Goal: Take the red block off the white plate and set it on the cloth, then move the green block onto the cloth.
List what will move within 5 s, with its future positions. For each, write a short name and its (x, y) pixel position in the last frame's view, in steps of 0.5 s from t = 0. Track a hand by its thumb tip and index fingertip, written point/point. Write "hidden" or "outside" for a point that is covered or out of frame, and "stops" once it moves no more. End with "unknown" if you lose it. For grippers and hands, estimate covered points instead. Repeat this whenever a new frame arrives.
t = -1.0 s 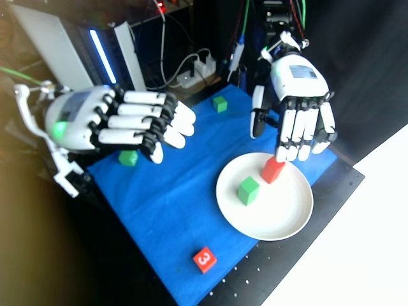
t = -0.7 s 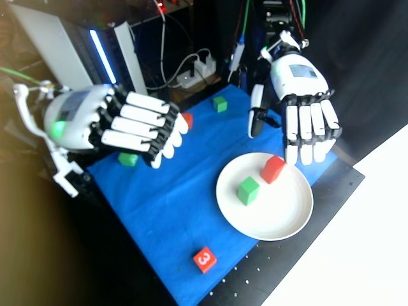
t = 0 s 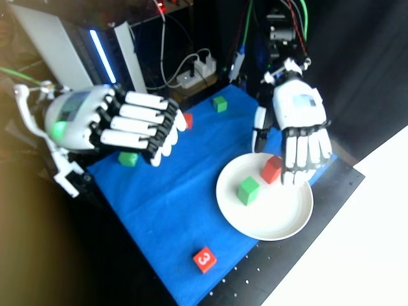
red rectangular block: (273, 169) (272, 170) (270, 163) (274, 148) (264, 115) (243, 103) (231, 112) (224, 135) stops
left robot hand: (152, 112)/(184, 126) (153, 113)/(185, 128) (152, 113)/(183, 129) (152, 113)/(183, 129) (151, 114)/(181, 131) (149, 116)/(178, 134) (150, 115)/(180, 131) (150, 118)/(181, 135) (152, 134)/(187, 153) (215, 157)/(245, 170) (241, 162)/(263, 170)
right robot hand: (256, 152)/(288, 184) (254, 156)/(278, 183) (266, 152)/(278, 174) (270, 134)/(282, 157) (260, 99)/(268, 123) (241, 88)/(245, 110) (229, 92)/(236, 115) (218, 99)/(241, 120) (234, 89)/(265, 106) (242, 87)/(271, 101) (242, 87)/(267, 102)

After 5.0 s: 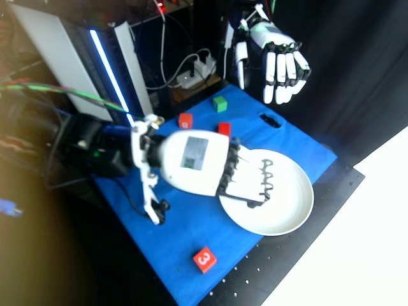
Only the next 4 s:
left robot hand: (241, 162)/(263, 170) (247, 169)/(270, 176) (249, 178)/(268, 185) (246, 179)/(260, 187) (243, 174)/(257, 182) (225, 159)/(242, 165) (194, 155)/(208, 160) (181, 155)/(195, 159) (169, 155)/(182, 159)
right robot hand: (242, 87)/(267, 102) (248, 89)/(258, 90) (249, 89)/(256, 89) (250, 88)/(256, 88) (250, 88)/(256, 88) (249, 88)/(255, 88) (251, 85)/(258, 85) stops

